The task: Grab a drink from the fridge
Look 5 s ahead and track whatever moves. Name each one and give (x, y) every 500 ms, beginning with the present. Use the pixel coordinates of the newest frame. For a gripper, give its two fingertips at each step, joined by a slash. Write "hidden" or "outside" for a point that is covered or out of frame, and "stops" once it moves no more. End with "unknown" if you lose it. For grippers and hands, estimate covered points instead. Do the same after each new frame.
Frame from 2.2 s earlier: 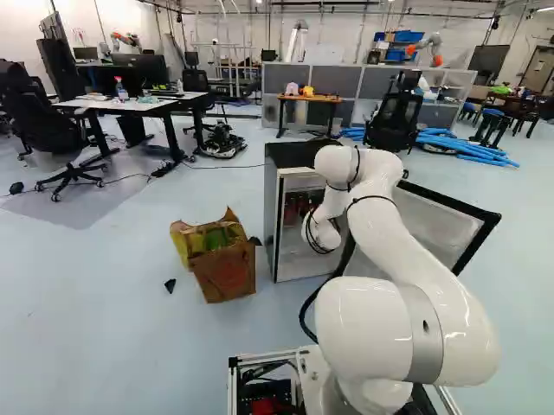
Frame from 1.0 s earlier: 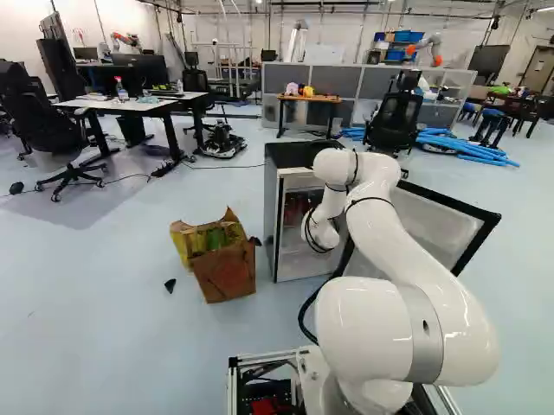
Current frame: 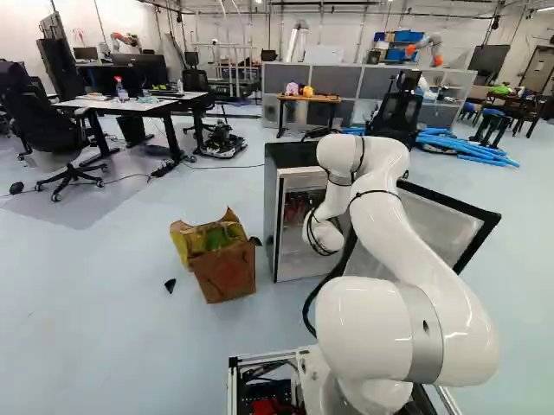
robot's right gripper: (307, 212)/(315, 212) (308, 213)/(316, 213) (309, 214)/(318, 214) (310, 214)/(320, 215) (311, 214)/(321, 215) (312, 211)/(323, 211) (313, 207)/(325, 207) (314, 206)/(326, 206) (315, 205)/(327, 205) (316, 202)/(328, 202) (317, 198)/(329, 198)

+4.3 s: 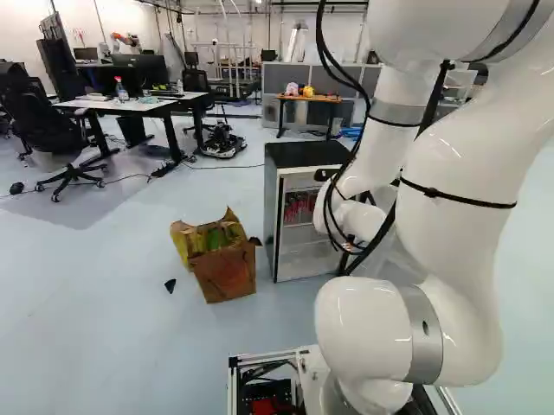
robot's right gripper: (316, 203)/(328, 203) (317, 200)/(329, 200) (317, 192)/(329, 192) (317, 181)/(329, 181) (316, 170)/(328, 169) (315, 158)/(327, 157) (313, 151)/(324, 151) (312, 149)/(323, 149) stops

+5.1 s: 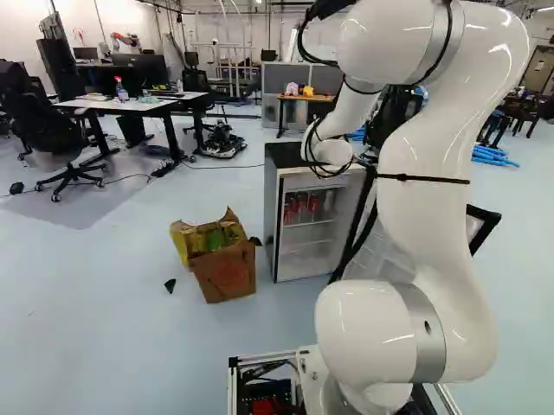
robot's right gripper: (312, 146)/(322, 146) (310, 144)/(320, 145) (309, 145)/(319, 145) (309, 145)/(319, 145) (307, 145)/(322, 146) (302, 146)/(329, 147) (304, 149)/(333, 151) (313, 152)/(343, 154) (326, 153)/(357, 156) (339, 156)/(372, 161) (352, 162)/(386, 169)

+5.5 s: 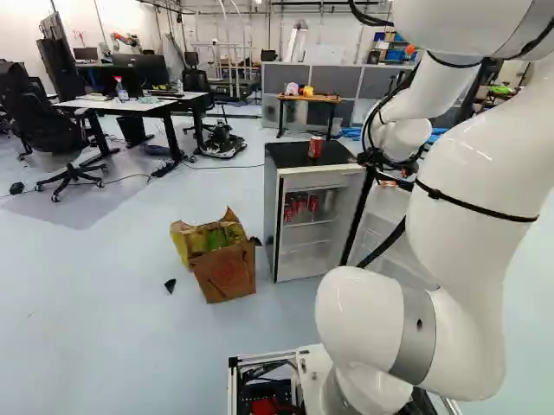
robot's right gripper: (364, 165)/(399, 174) (376, 167)/(414, 177) (389, 168)/(428, 181) (402, 171)/(441, 185) (415, 171)/(455, 186) (425, 172)/(465, 188) (430, 174)/(469, 190) (430, 174)/(468, 190) (428, 176)/(465, 191) (423, 181)/(459, 196) (419, 187)/(454, 202)

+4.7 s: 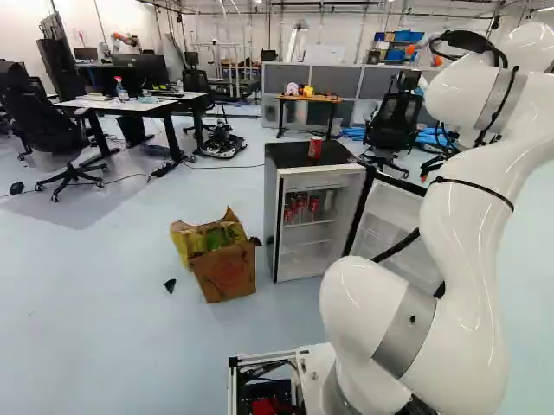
mini fridge door: (413, 240) (413, 240) (413, 240) (413, 240) (409, 242) (404, 245) (395, 248) (385, 250) (373, 252) (361, 253) (352, 253)
robot's right gripper: (421, 183)/(457, 198) (418, 189)/(452, 205) (418, 190)/(453, 206) (419, 194)/(455, 211) (419, 198)/(456, 216) (417, 202)/(455, 222) (412, 207)/(451, 227) (406, 211)/(446, 232) (398, 216)/(439, 238) (390, 221)/(433, 242) (380, 223)/(423, 242)

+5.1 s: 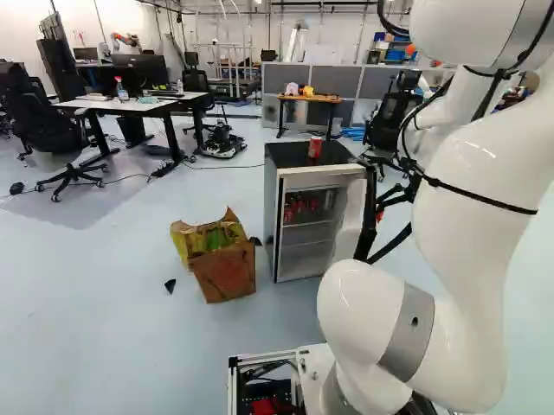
mini fridge door: (350, 253) (340, 252) (331, 248) (325, 241) (323, 238) (322, 235) (321, 233) stops
robot's right gripper: (378, 223)/(421, 241) (367, 222)/(409, 236) (354, 218)/(394, 228) (340, 214)/(379, 218) (326, 214)/(364, 216) (319, 210)/(355, 211) (311, 205)/(346, 204) (305, 200)/(338, 199) (303, 195)/(335, 194) (303, 193)/(335, 192) (302, 190)/(334, 189)

